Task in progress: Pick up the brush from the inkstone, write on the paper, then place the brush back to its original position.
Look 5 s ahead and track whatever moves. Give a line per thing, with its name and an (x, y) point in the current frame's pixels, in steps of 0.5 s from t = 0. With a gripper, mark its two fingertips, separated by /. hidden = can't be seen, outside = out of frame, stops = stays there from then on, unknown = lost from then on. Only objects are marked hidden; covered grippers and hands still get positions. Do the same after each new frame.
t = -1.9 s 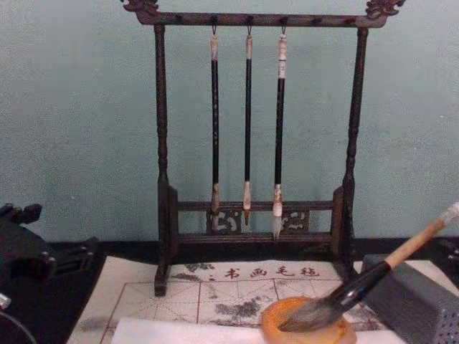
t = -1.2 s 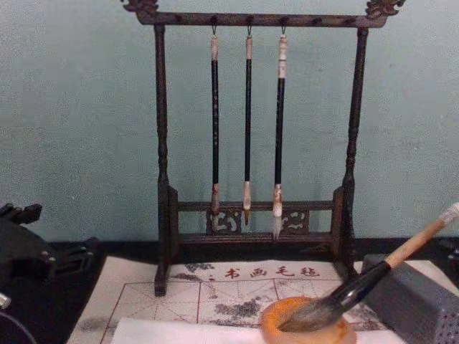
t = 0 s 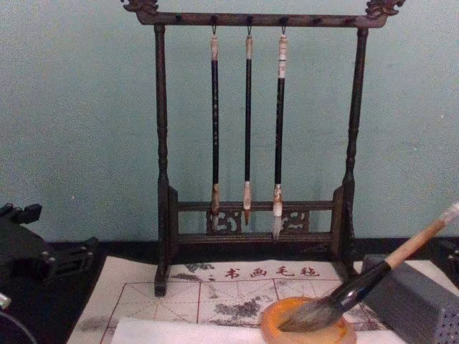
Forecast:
right gripper: (443, 251)/(458, 287) (443, 251)/(458, 287) (443, 251)/(458, 287) (435, 239)/(458, 274) (425, 218)/(458, 251) (416, 209)/(458, 242) (405, 207)/(454, 238) (400, 205)/(446, 236) (399, 205)/(444, 236) (399, 205)/(443, 236) (401, 209)/(439, 234)

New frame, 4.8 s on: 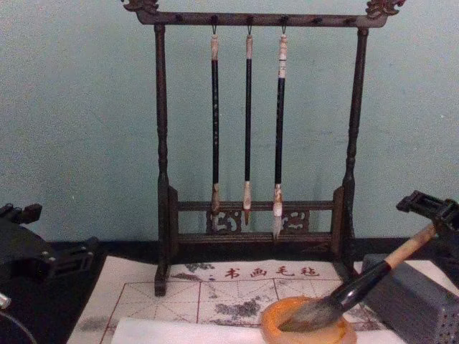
large calligraphy brush with wooden handle: (368, 278) (368, 278) (368, 279) (369, 267) (372, 237) (380, 215) (404, 223) (430, 235) (449, 263) (457, 282) (458, 298)
right gripper: (399, 206)/(443, 236) (405, 215)/(432, 231) (409, 219)/(426, 228) (410, 207)/(422, 212) (406, 171)/(420, 176) (407, 141)/(423, 146) (425, 131)/(443, 136) (445, 130)/(458, 135) outside outside outside

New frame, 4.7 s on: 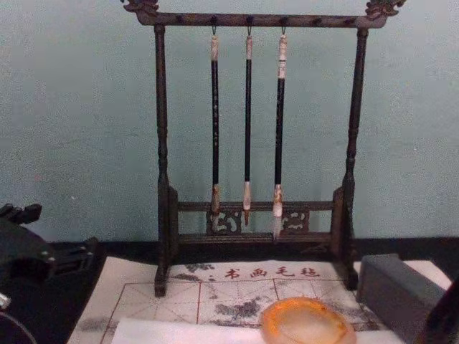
large calligraphy brush with wooden handle: (458, 289) (458, 305) hidden hidden hidden hidden hidden hidden hidden hidden hidden

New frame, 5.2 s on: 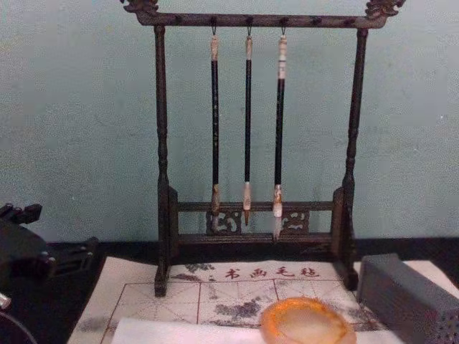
large calligraphy brush with wooden handle: hidden hidden (458, 236) (455, 204) (435, 182) (410, 195) (386, 217) (377, 236) (371, 254) (370, 263) (368, 270)
right gripper: outside outside outside outside (456, 92)/(458, 101) (442, 112)/(449, 120) (419, 145)/(433, 151) (412, 171)/(427, 176) (409, 194)/(423, 199) (409, 205)/(422, 210) (407, 211)/(421, 216)

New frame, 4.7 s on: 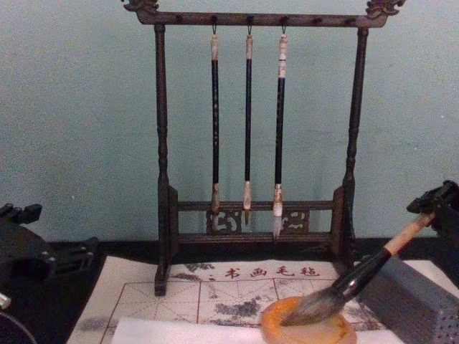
large calligraphy brush with wooden handle: (369, 266) (366, 272) (366, 274) (366, 277) stops
right gripper: (409, 207)/(422, 212) (406, 214)/(420, 219) (406, 216)/(420, 221) (404, 216)/(421, 224) (399, 210)/(431, 231) (392, 200)/(438, 236) (394, 202)/(442, 238) (415, 208)/(456, 243) (429, 209)/(458, 244) (407, 244)/(458, 281) (402, 274)/(458, 315)

